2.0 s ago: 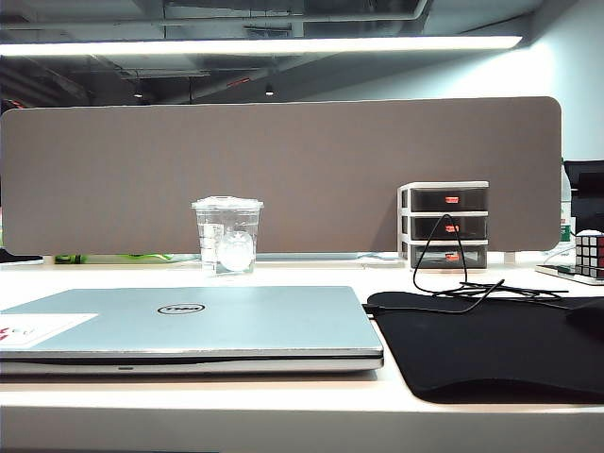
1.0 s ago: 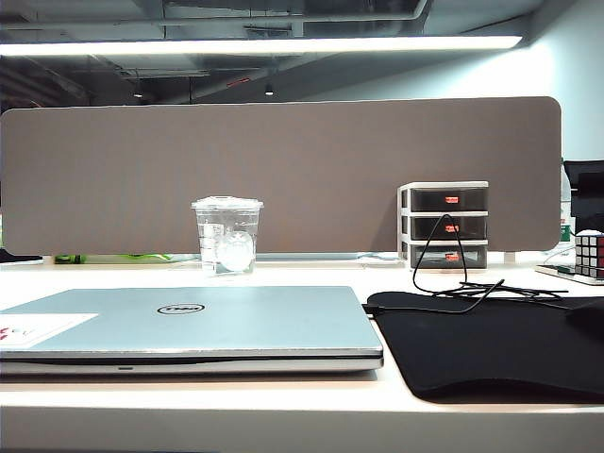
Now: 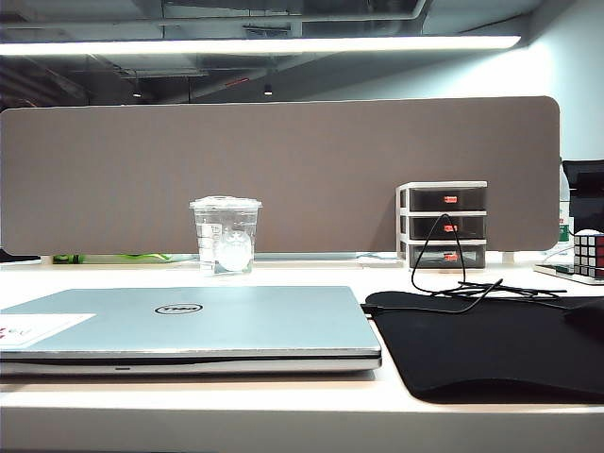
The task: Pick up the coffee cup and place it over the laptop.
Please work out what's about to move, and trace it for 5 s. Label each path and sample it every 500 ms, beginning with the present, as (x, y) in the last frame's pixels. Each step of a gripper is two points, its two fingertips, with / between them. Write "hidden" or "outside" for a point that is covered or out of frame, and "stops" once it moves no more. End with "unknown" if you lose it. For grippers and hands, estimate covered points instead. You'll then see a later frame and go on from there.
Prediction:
robot's left gripper: outside outside (18, 115)/(73, 85) (69, 164)/(116, 147) (139, 169)/(170, 170) (166, 230)/(184, 225) (187, 238)/(194, 232) (206, 241)/(205, 235) (233, 244)/(236, 242) (246, 238)/(254, 239) (245, 228)/(253, 229)

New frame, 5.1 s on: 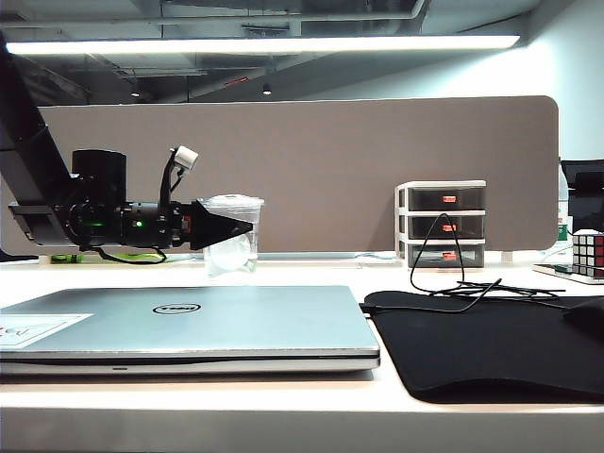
clear plastic lidded coffee cup: (229, 233) (223, 219) (215, 195) (202, 186) (188, 217) (197, 235) stops
robot's left gripper: (243, 226)/(249, 226) (240, 209)/(241, 206) (238, 177)/(231, 171) (229, 176)/(220, 167) (214, 210)/(206, 199) (232, 224)/(225, 213) (229, 240)/(214, 223) (200, 239)/(187, 226) (137, 230)/(115, 212) (111, 195)/(110, 194) (51, 138)/(53, 136)

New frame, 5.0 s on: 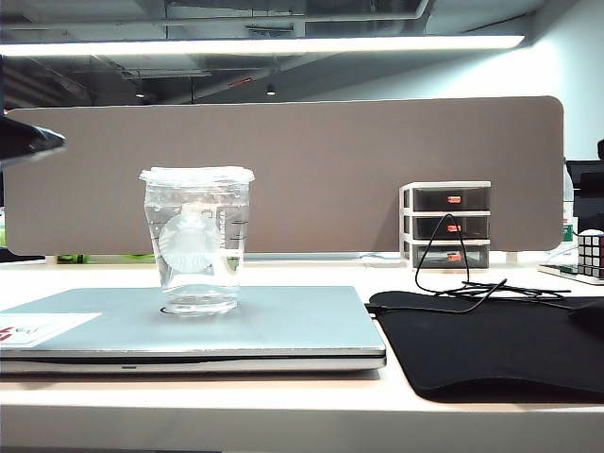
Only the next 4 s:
robot's left gripper: (55, 141)/(57, 139) outside outside outside outside outside stops

